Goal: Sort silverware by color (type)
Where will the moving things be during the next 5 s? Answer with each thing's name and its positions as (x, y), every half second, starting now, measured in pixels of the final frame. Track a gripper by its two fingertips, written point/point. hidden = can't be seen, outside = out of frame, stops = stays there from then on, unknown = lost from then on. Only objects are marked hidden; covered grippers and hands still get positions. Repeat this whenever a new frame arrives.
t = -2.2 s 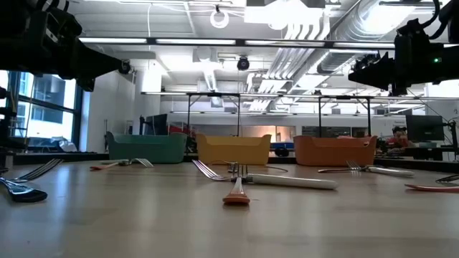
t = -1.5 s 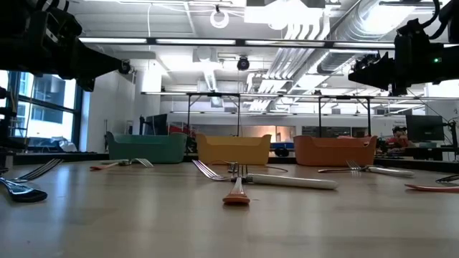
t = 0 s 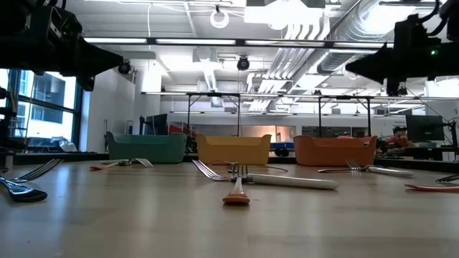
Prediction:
copper fork: (248, 166) (248, 166) (248, 166) (248, 166) (250, 166) (254, 166) (270, 142) (309, 111) (340, 128) hidden hidden
robot's left gripper: (122, 61)/(122, 61) (127, 76)/(127, 76) (135, 63)/(135, 63) (138, 62)/(138, 62) (138, 59)/(138, 59) (138, 58)/(138, 58) (138, 58)/(138, 58) (138, 58)/(138, 58) (138, 58)/(138, 58) (138, 58)/(138, 58) (138, 63)/(138, 63)
robot's right gripper: (345, 71)/(345, 71) (329, 104)/(331, 107) (274, 106)/(278, 109) (243, 142)/(248, 143) (248, 168)/(252, 167) (254, 169)/(254, 169) (265, 145)/(265, 145) (316, 105)/(316, 105) (346, 131)/(346, 131) (337, 143)/(337, 143) (335, 143)/(336, 141)

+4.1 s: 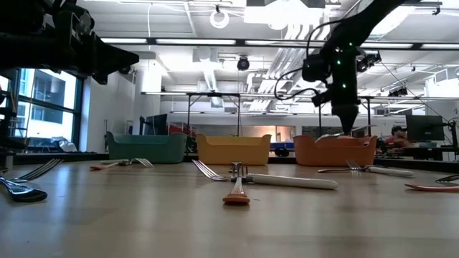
silver fork: (10, 186) (10, 186) (10, 186) (10, 186) (10, 186) (10, 186) (10, 186) (19, 184) (68, 132) (124, 119) (147, 130)
robot's left gripper: (138, 58)/(138, 58) (138, 59)/(138, 59) (138, 64)/(138, 64) (137, 73)/(137, 73) (121, 67)/(120, 67) (44, 113)/(25, 108) (5, 175)/outside (0, 188)/outside (73, 130)/(73, 130) (146, 109)/(146, 109) (149, 129)/(149, 129)
robot's right gripper: (347, 135)/(347, 135) (337, 145)/(337, 145) (331, 139)/(332, 138) (278, 101)/(278, 101) (273, 68)/(273, 68) (273, 63)/(273, 63) (274, 62)/(274, 62) (274, 60)/(274, 60) (273, 59)/(273, 59) (268, 52)/(268, 52) (268, 74)/(268, 74)

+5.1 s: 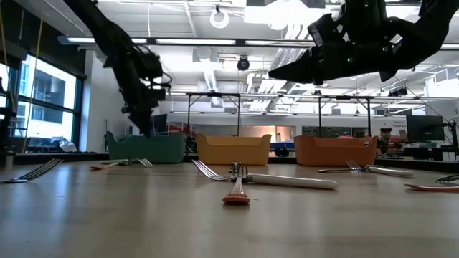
white-handled fork: (265, 178) (265, 178) (265, 178) (265, 178) (265, 178) (263, 177) (266, 176) (260, 166) (253, 153) (245, 140) hidden
robot's left gripper: (149, 135)/(149, 135) (149, 143)/(150, 144) (174, 111)/(174, 111) (179, 86)/(179, 86) (175, 85)/(175, 85) (175, 85)/(175, 85) (175, 87)/(175, 87) (175, 91)/(175, 91) (174, 98)/(174, 98) stops
robot's right gripper: (269, 75)/(269, 75) (269, 80)/(269, 80) (269, 84)/(269, 84) (264, 110)/(265, 112) (261, 151)/(267, 154) (268, 185)/(275, 185) (276, 189)/(277, 189) (237, 108)/(238, 108) (238, 102)/(238, 102) (246, 140)/(246, 140) (249, 155)/(249, 155)

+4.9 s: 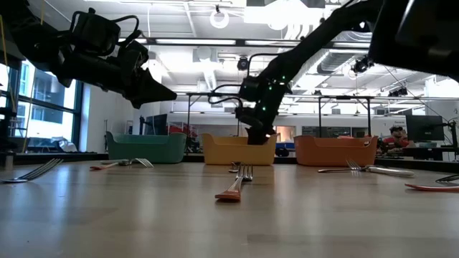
white-handled fork: (128, 162) (128, 162) (128, 162) (128, 162) (128, 162) (128, 162) (128, 162) (122, 161) (130, 150) (173, 135) (211, 134)
robot's left gripper: (176, 96)/(176, 96) (175, 99)/(175, 98) (174, 101)/(174, 101) (173, 103)/(173, 103) (170, 113)/(170, 113) (137, 120)/(135, 120) (137, 151)/(133, 154) (133, 161)/(130, 163) (141, 151)/(141, 151) (204, 106)/(204, 106) (242, 96)/(242, 96)
robot's right gripper: (249, 154)/(249, 154) (248, 152)/(250, 152) (233, 128)/(233, 128) (245, 100)/(245, 100) (276, 99)/(276, 99) (276, 93)/(276, 93) (275, 87)/(275, 87) stops

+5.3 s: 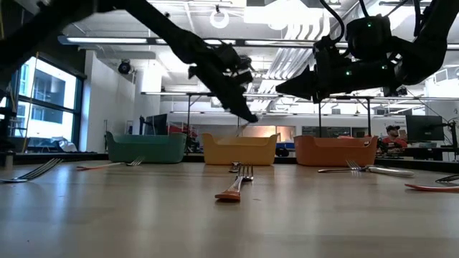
silver fork: (351, 169) (351, 169) (351, 169) (351, 169) (351, 169) (351, 169) (347, 168) (325, 159) (277, 125) (232, 74) (227, 62)
robot's left gripper: (252, 122)/(252, 122) (240, 142)/(240, 142) (241, 126)/(241, 126) (212, 97)/(212, 97) (196, 98)/(196, 98) (197, 95)/(197, 95) (197, 98)/(196, 98) (196, 100)/(196, 100) (194, 106)/(194, 105) (208, 71)/(208, 61) (226, 46)/(225, 37)
robot's right gripper: (275, 89)/(275, 89) (275, 92)/(275, 92) (277, 101)/(277, 101) (277, 123)/(277, 123) (350, 138)/(349, 137) (358, 162)/(354, 161) (360, 175)/(359, 174) (329, 159)/(329, 159) (274, 128)/(274, 128) (229, 72)/(229, 72) (225, 61)/(225, 61)

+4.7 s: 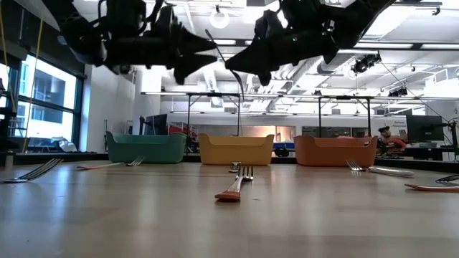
silver fork: (227, 64) (227, 60) (202, 81) (176, 102) (156, 135) hidden hidden hidden hidden hidden hidden
copper fork: (450, 188) (450, 188) (450, 188) (450, 188) (450, 188) (450, 188) (450, 188) (450, 188) (450, 188) (453, 188) (411, 162)
robot's left gripper: (216, 57)/(216, 45) (225, 43)/(225, 40) (225, 55)/(226, 55) (180, 91)/(180, 90) (157, 132)/(157, 132) (158, 132)/(160, 133) (182, 102)/(182, 102) (183, 88)/(183, 88) (188, 74)/(188, 74) (188, 71)/(188, 71) (189, 70)/(189, 70)
robot's right gripper: (226, 65)/(226, 65) (225, 60)/(225, 60) (226, 66)/(227, 69) (234, 86)/(235, 88) (237, 91)/(237, 91) (237, 92)/(237, 92) (282, 111)/(282, 111) (388, 127)/(389, 131) outside outside outside

